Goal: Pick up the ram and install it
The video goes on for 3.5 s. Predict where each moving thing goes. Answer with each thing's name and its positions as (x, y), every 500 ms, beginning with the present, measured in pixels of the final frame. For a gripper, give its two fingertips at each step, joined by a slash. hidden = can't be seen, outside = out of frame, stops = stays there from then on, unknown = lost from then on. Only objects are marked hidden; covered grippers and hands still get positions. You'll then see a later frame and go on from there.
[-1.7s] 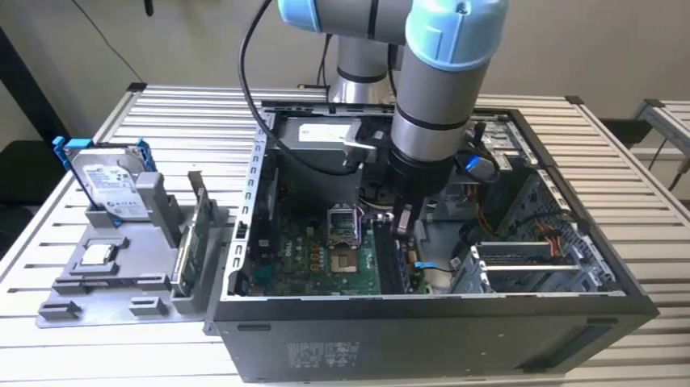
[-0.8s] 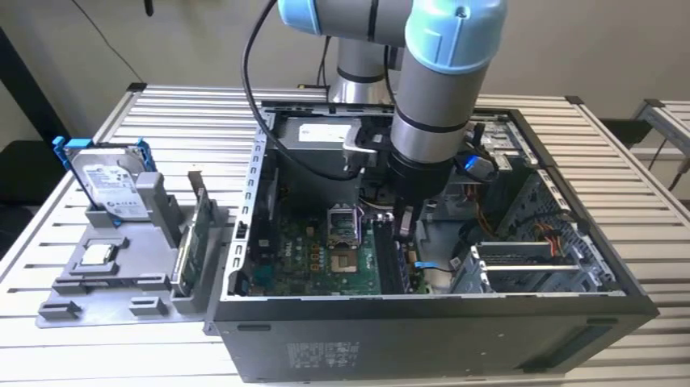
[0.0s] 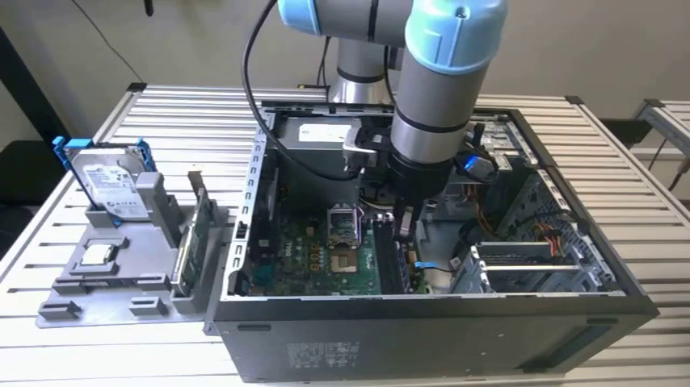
gripper: (400, 238)/(400, 238) (400, 238)/(400, 239) (399, 239)/(399, 239) (398, 242)/(398, 242) (398, 243)/(398, 243) (400, 234)/(400, 235) (403, 225)/(403, 225) (404, 221)/(404, 222)

